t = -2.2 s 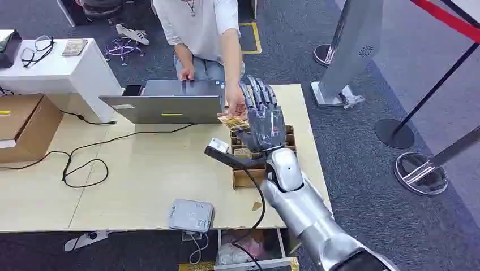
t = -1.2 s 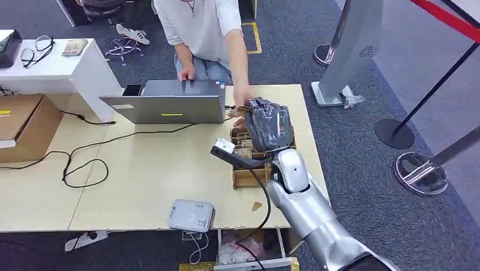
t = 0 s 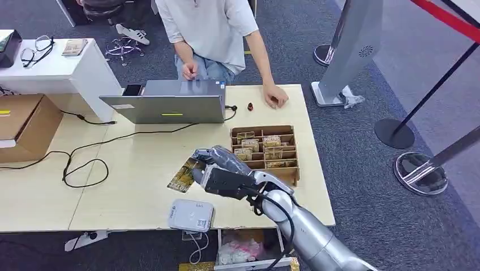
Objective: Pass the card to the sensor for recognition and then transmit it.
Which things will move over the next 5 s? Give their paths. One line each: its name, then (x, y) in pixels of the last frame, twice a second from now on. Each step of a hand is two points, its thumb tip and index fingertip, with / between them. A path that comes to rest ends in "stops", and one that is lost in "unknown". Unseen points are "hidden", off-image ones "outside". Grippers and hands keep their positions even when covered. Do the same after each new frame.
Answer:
gold printed card: (185, 175) (179, 192) (174, 206) (176, 210) (179, 215) (183, 210) (186, 207) (190, 204) (189, 199) (189, 195) (190, 170)
robot hand: (195, 170)/(194, 156) (188, 185)/(186, 172) (183, 197)/(180, 186) (185, 201)/(181, 190) (187, 206)/(181, 195) (189, 204)/(182, 195) (192, 202)/(186, 192) (196, 199)/(190, 188) (194, 196)/(189, 184) (193, 192)/(189, 179) (194, 168)/(193, 155)
human hand on the right: (268, 100)/(275, 107) (268, 100)/(275, 107) (268, 100)/(275, 107) (268, 100)/(275, 107) (268, 100)/(275, 107) (268, 100)/(274, 107) (268, 100)/(274, 107) (268, 100)/(274, 107) (268, 98)/(275, 102) (268, 95)/(277, 98) (269, 84)/(268, 91)

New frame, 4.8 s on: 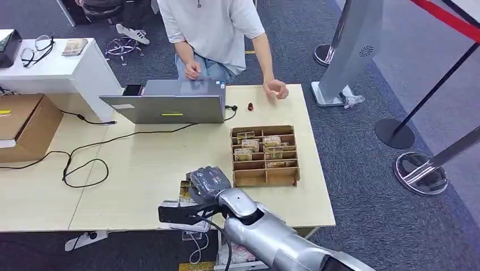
gold printed card: (189, 192) (192, 135) (244, 87) (244, 92) (256, 91) (270, 89) (273, 94) (273, 92) (273, 95) (272, 98) (272, 101)
robot hand: (192, 190)/(188, 177) (198, 135)/(201, 122) (248, 92)/(251, 81) (246, 100)/(247, 87) (244, 115)/(245, 93) (241, 132)/(242, 100) (263, 155)/(262, 112) (266, 158)/(266, 116) (267, 160)/(265, 119) (267, 161)/(263, 122) (268, 162)/(263, 124)
human hand on the left: (199, 70)/(197, 75) (199, 71)/(197, 75) (199, 71)/(197, 75) (198, 72)/(196, 75) (197, 74)/(194, 80) (196, 77)/(192, 84) (195, 77)/(190, 85) (205, 71)/(204, 76) stops
human hand on the right: (269, 94)/(278, 95) (269, 70)/(253, 84) (257, 73)/(230, 93) (244, 88)/(232, 97) (252, 90)/(249, 95) (266, 89)/(270, 92) (269, 96)/(274, 100) (268, 94)/(276, 96) (266, 97)/(278, 99) (264, 101)/(279, 104) (263, 105)/(279, 108)

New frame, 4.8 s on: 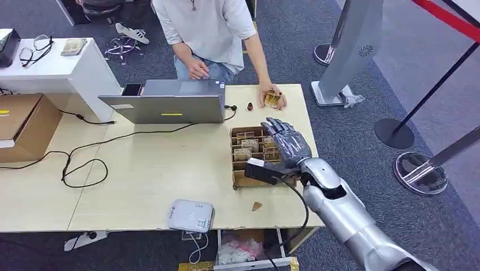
gold printed card: (272, 100) (273, 104) (273, 109) (274, 111) (276, 102) (278, 92) (278, 86) (275, 95) (273, 100) stops
tan patterned card: (274, 155) (274, 155) (274, 155) (274, 155) hidden hidden hidden hidden (283, 156) stops
robot hand: (267, 162)/(263, 124) (269, 163)/(264, 125) (270, 164)/(266, 127) (272, 164)/(268, 129) (272, 161)/(268, 135) (273, 157)/(269, 141) (273, 155)/(269, 143) (275, 160)/(271, 131) (277, 163)/(273, 124) (280, 165)/(278, 126) (282, 165)/(281, 127)
human hand on the right: (263, 104)/(280, 106) (263, 106)/(278, 110) (263, 109)/(277, 113) (264, 109)/(275, 114) (267, 101)/(275, 107) (269, 93)/(275, 100) (271, 89)/(274, 96) (268, 97)/(273, 102) (267, 103)/(272, 107) stops

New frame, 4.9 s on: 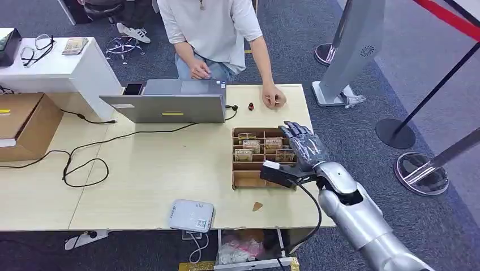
robot hand: (281, 165)/(280, 127) (285, 165)/(285, 128) (289, 165)/(289, 130) (290, 163)/(286, 128) (289, 162)/(283, 130) (290, 163)/(283, 131) (291, 163)/(286, 132) (291, 163)/(289, 134) (292, 163)/(290, 137) (293, 162)/(291, 140) (292, 158)/(289, 139)

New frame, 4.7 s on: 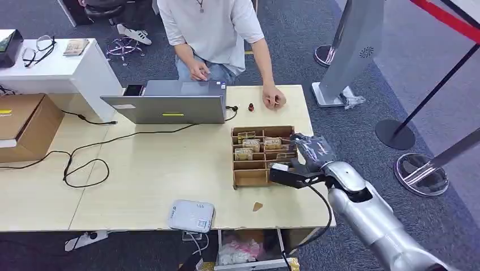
gold printed card: (274, 100) (274, 101) (275, 101) (271, 108) (274, 107) (266, 102) (250, 97) (234, 91) (230, 98) (226, 98) (222, 94)
tan patterned card: (286, 156) (284, 155) (281, 153) (281, 148) (285, 147) (278, 134) (262, 114) (246, 94) (243, 98) (237, 99) (228, 95)
robot hand: (293, 159)/(290, 138) (291, 157)/(289, 140) (290, 154)/(287, 142) (292, 147)/(290, 137) (298, 146)/(296, 136) (292, 134)/(291, 125) (277, 115)/(276, 105) (263, 96)/(262, 85) (257, 101)/(257, 91) (252, 103)/(252, 92) (241, 104)/(239, 75)
human hand on the right: (267, 103)/(272, 107) (268, 104)/(273, 108) (268, 105)/(273, 108) (265, 113)/(273, 115) (278, 104)/(265, 110) (278, 92)/(251, 102) (266, 81)/(234, 95) (253, 70)/(216, 89) (239, 91)/(213, 90) (232, 92)/(209, 90) (220, 90)/(202, 90)

